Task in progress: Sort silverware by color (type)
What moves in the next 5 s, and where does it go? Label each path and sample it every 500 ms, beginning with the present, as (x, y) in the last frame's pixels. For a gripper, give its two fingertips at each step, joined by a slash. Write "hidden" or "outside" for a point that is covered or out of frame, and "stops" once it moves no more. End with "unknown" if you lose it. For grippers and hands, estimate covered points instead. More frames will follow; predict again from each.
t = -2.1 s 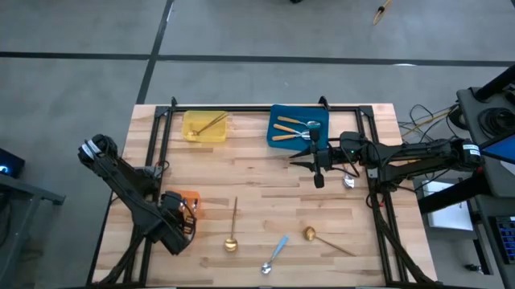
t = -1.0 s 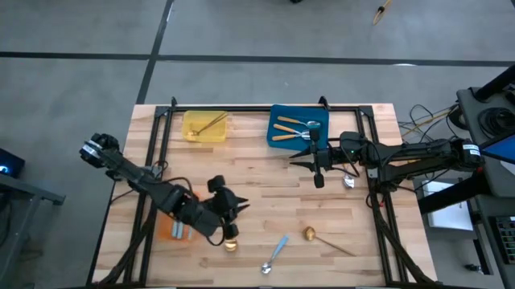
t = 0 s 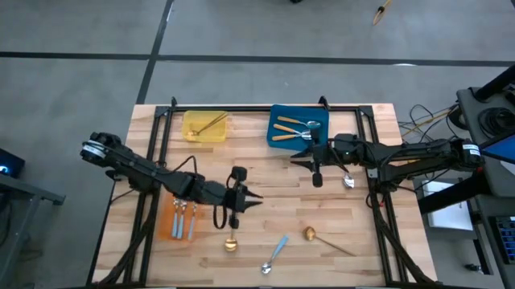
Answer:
robot's left gripper: (263, 198)/(262, 201) (258, 185)/(258, 188) (248, 181)/(248, 184) (242, 171)/(242, 174) (241, 164)/(241, 167) (235, 156)/(236, 159) (231, 148)/(232, 151) (231, 145)/(232, 148) stops
robot's right gripper: (290, 162)/(290, 158) (292, 159)/(292, 156) (292, 159)/(293, 156) (292, 156)/(293, 153) (292, 156)/(293, 154) (292, 156)/(293, 153) (290, 155)/(291, 153) (300, 158)/(302, 156) (333, 165)/(336, 164) (342, 162)/(345, 161) (339, 159)/(342, 158)

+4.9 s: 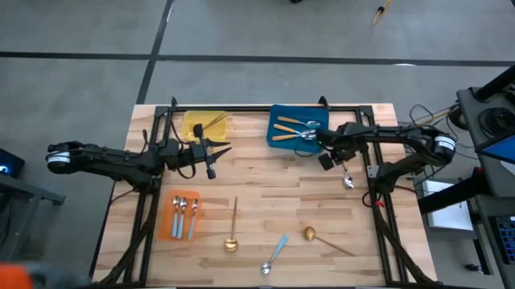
wooden-handled spoon: (345, 168) (345, 168) (345, 168) (345, 167) (345, 161) (346, 149) (338, 130) (316, 117) (302, 117) (301, 121) (299, 121)
robot's right gripper: (339, 160)/(342, 159) (342, 160)/(346, 158) (338, 162)/(346, 160) (341, 166)/(344, 165) (342, 164)/(343, 163) (345, 146)/(346, 146) (337, 123)/(339, 123) (315, 112)/(317, 112) (297, 118)/(298, 117) (298, 126)/(298, 124) (294, 123)/(295, 121)

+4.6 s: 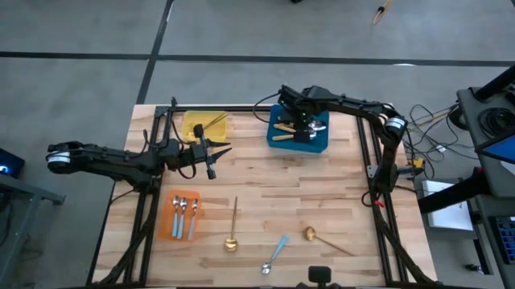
robot's left gripper: (231, 144)/(232, 147) (231, 143)/(232, 146) (227, 137)/(228, 140) stops
robot's right gripper: (297, 126)/(298, 124) (293, 122)/(293, 120) (288, 118)/(288, 117) (289, 122)/(290, 121) (290, 126)/(291, 125) (291, 127)/(292, 125) (292, 127)/(292, 125) (291, 127)/(291, 126) (289, 123)/(289, 122) (289, 125)/(289, 124) (291, 127)/(291, 125)

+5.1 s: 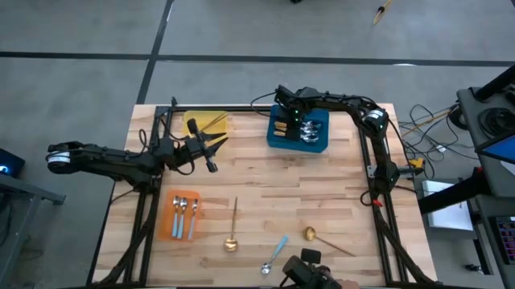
robot's left gripper: (227, 134)/(228, 136) (227, 134)/(228, 137) (230, 143)/(231, 145) (231, 151)/(232, 153) (231, 152)/(232, 154) (232, 158)/(232, 161) (232, 164)/(232, 166) (231, 168)/(231, 171) (229, 174)/(229, 176) (228, 177)/(228, 180) (228, 179)/(228, 181)
robot's right gripper: (290, 128)/(291, 125) (290, 126)/(291, 120) (287, 128)/(288, 123) (286, 154)/(287, 150) (279, 179)/(279, 175) (279, 202)/(279, 198) (300, 228)/(300, 225) (317, 239)/(317, 237) (320, 243)/(320, 237) (328, 242)/(329, 235) (324, 246)/(325, 240)

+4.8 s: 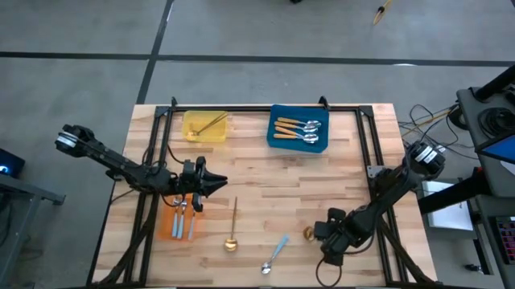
gold spoon: (327, 242) (327, 242) (327, 242) (326, 241) (323, 239) (320, 238) (307, 226) (293, 214) (285, 199) (280, 182) (277, 165)
robot's left gripper: (228, 179)/(228, 181) (227, 180)/(227, 182) (232, 183)/(232, 186) (235, 186)/(235, 189) (237, 190)/(237, 193) (238, 194)/(238, 197) (238, 194)/(238, 197) (235, 187)/(235, 190) (226, 172)/(226, 175) (225, 173)/(226, 176) (227, 158)/(230, 164)
robot's right gripper: (326, 245)/(327, 238) (323, 244)/(324, 239) (323, 242)/(323, 237) (321, 242)/(322, 241) (320, 243)/(320, 243) (314, 236)/(314, 236) (304, 227)/(304, 227) (286, 216)/(286, 215) (266, 196)/(266, 196) (267, 177)/(267, 177) (265, 158)/(265, 158)

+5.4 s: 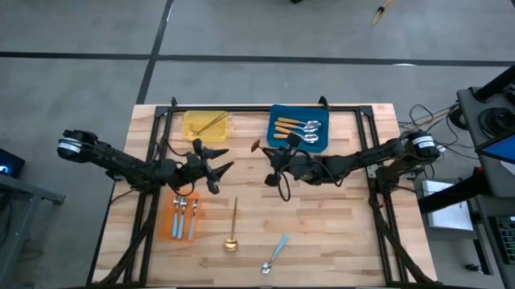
gold spoon: (275, 155) (272, 157) (268, 158) (265, 155) (260, 151) (249, 147) (239, 145) (243, 149) (251, 153) stops
robot's left gripper: (229, 150)/(233, 161) (239, 147)/(243, 157) (250, 141)/(255, 149) (250, 141)/(251, 142) (250, 141)/(250, 141) (236, 133)/(237, 133) (219, 130)/(219, 130) (226, 134)/(226, 134) (234, 137)/(234, 137) stops
robot's right gripper: (263, 149)/(263, 149) (256, 150)/(257, 150) (255, 153)/(255, 153) (255, 153)/(255, 153) (254, 156)/(256, 152) (262, 150)/(265, 143) (279, 160)/(280, 152) (276, 171)/(277, 162) (269, 167)/(270, 159) stops

